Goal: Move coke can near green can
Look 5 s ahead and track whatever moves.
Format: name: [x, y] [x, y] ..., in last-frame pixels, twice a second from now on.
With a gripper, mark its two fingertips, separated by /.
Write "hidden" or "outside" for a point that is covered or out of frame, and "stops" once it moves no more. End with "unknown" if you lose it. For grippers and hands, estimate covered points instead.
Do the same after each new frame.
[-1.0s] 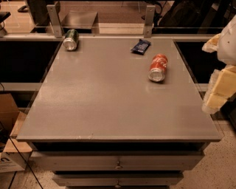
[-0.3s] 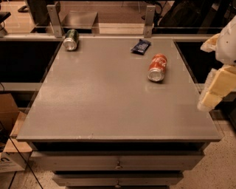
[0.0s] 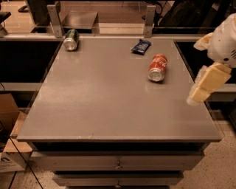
red coke can: [157, 68] [159, 68] [158, 68] [157, 68] [159, 68] [158, 68] [157, 68] [157, 66] [155, 63] [150, 55] [140, 50]
robot gripper: [192, 102]/[195, 46] [176, 94]/[185, 44] [171, 92]/[184, 45] [157, 81]/[173, 40] [147, 74]/[165, 41] [145, 76]/[162, 47] [146, 78]/[162, 52] [148, 78]/[160, 54] [147, 75]/[159, 51] [142, 67]/[154, 42] [132, 62]/[144, 37]

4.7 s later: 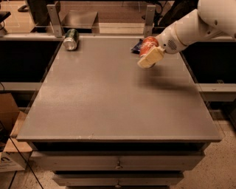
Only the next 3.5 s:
red coke can: [149, 52] [136, 49] [122, 46] [108, 45] [93, 44] [83, 45] [81, 47] [79, 47]
robot gripper: [140, 65]/[152, 39] [128, 61]/[140, 36] [116, 57]/[127, 34] [101, 56]/[112, 34] [86, 54]/[98, 34] [75, 53]/[87, 35] [73, 54]/[85, 37] [69, 57]/[84, 37]

